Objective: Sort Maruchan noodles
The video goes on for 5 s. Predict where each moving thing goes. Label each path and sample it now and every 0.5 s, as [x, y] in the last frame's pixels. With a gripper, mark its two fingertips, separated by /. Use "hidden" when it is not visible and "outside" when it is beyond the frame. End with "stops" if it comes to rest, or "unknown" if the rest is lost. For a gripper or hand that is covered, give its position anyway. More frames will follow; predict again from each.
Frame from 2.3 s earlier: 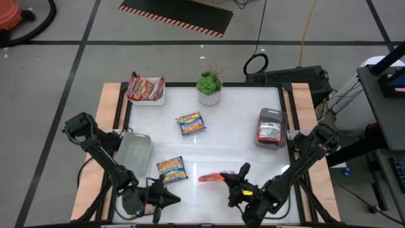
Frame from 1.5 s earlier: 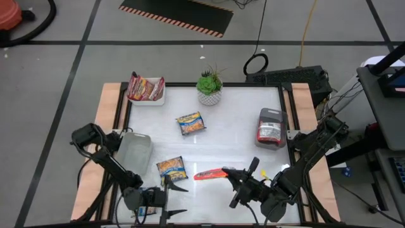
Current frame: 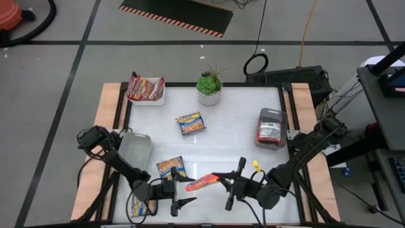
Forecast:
orange noodle packet: [204, 182] [200, 182] [200, 182] [201, 181] [200, 182] [200, 183] [196, 184] [192, 185] [191, 186] stops
robot's left gripper: [196, 181]/[196, 199] [197, 177]/[199, 194] [197, 181]/[198, 188] [197, 182]/[198, 187] [197, 183]/[197, 187] [194, 185]/[194, 189] [188, 186]/[188, 190] [184, 187]/[184, 190] stops
robot's right gripper: [213, 174]/[213, 174] [209, 174]/[209, 174] [209, 174]/[209, 174] [209, 174]/[209, 174] [217, 183]/[218, 175] [212, 189]/[214, 180] [204, 189]/[204, 180] [195, 188]/[195, 179] [195, 190]/[195, 178] [193, 190]/[192, 180] [192, 194]/[191, 183]

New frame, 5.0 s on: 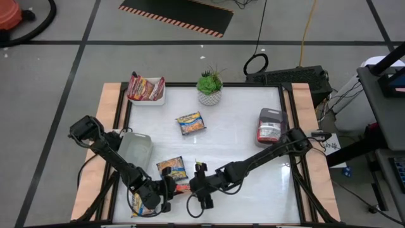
orange noodle packet: [189, 188] [187, 189] [189, 188] [198, 182] [215, 167] [234, 144] [250, 133] [261, 128] [266, 128] [268, 131] [269, 132]
robot's left gripper: [183, 189]/[183, 193] [183, 190]/[183, 194] [182, 189]/[183, 195] [183, 183]/[184, 198] [184, 181]/[185, 196] [186, 182]/[185, 197] [185, 177]/[185, 192] stops
robot's right gripper: [192, 194]/[191, 183] [191, 192]/[190, 185] [191, 190]/[190, 185] [200, 187]/[199, 182] [215, 171]/[216, 166] [236, 146]/[237, 142] [251, 134]/[253, 130] [265, 128]/[269, 125] [270, 133]/[274, 129] [272, 136]/[275, 133] [272, 137]/[276, 131]

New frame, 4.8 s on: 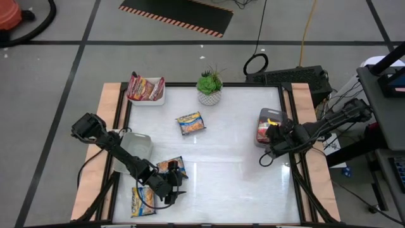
robot's left gripper: [186, 177]/[185, 192] [187, 175]/[187, 190] [190, 174]/[190, 189] [190, 174]/[190, 189] [190, 174]/[190, 189] [190, 174]/[190, 189] [190, 175]/[189, 189] [190, 175]/[189, 189] [187, 169]/[187, 183] [184, 167]/[183, 181] [182, 168]/[182, 182]
robot's right gripper: [270, 138]/[274, 133] [276, 130]/[281, 125] [273, 124]/[278, 118] [275, 123]/[280, 118] [275, 125]/[277, 123] [267, 135]/[269, 132] [261, 137]/[262, 134] [262, 132]/[263, 129] [228, 144]/[229, 141] [218, 151]/[218, 147] [234, 153]/[235, 150]

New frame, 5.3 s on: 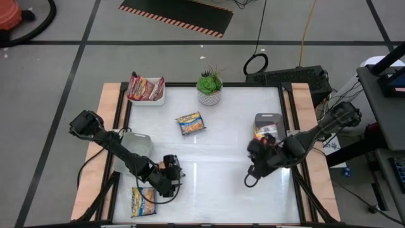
orange noodle packet: [268, 134] [268, 134] [270, 131] [273, 127] [272, 128] [271, 129] [272, 131] [275, 130] [275, 131] stops
robot's right gripper: [247, 156]/[248, 154] [268, 155]/[268, 155] [273, 135]/[273, 135] [276, 126]/[276, 126] [277, 133]/[277, 133] [276, 138]/[276, 138] [272, 139]/[272, 139] [281, 132]/[281, 132] [280, 125]/[280, 125] [284, 123]/[284, 123] [277, 125]/[277, 125]

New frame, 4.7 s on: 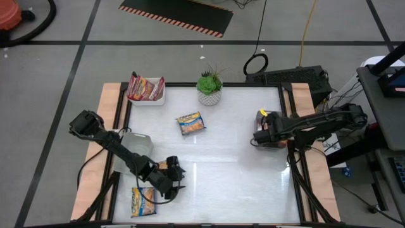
robot's left gripper: [185, 172]/[185, 186] [187, 171]/[186, 186] [188, 175]/[188, 190] [186, 176]/[185, 191] [180, 169]/[180, 183] [172, 169]/[172, 184] [170, 168]/[171, 183] [166, 170]/[167, 185] [164, 170]/[165, 185] [163, 167]/[164, 182] [164, 165]/[165, 180]
robot's right gripper: [280, 124]/[280, 124] [271, 123]/[271, 123] [220, 132]/[220, 132] [202, 143]/[202, 143] [196, 150]/[196, 150] [196, 151]/[196, 151] [182, 167]/[182, 167] [175, 169]/[175, 169] [178, 167]/[178, 167] [183, 170]/[183, 170] [186, 182]/[186, 174]

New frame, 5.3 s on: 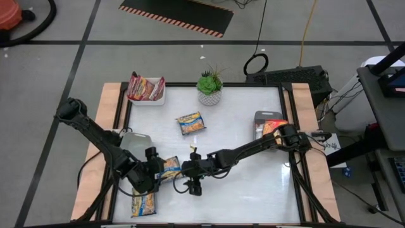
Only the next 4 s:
robot's left gripper: [166, 163]/[167, 177] [167, 161]/[168, 176] [166, 170]/[167, 185] [163, 175]/[163, 190] [163, 172]/[161, 187] [159, 160]/[156, 176] [159, 158]/[156, 173] [159, 157]/[157, 173] [160, 155]/[159, 171]
robot's right gripper: [184, 184]/[185, 174] [182, 178]/[184, 169] [182, 180]/[185, 171] [183, 178]/[186, 169] [183, 174]/[185, 166] [183, 176]/[184, 168] [182, 180]/[183, 171] [183, 176]/[184, 170] [183, 170]/[183, 170]

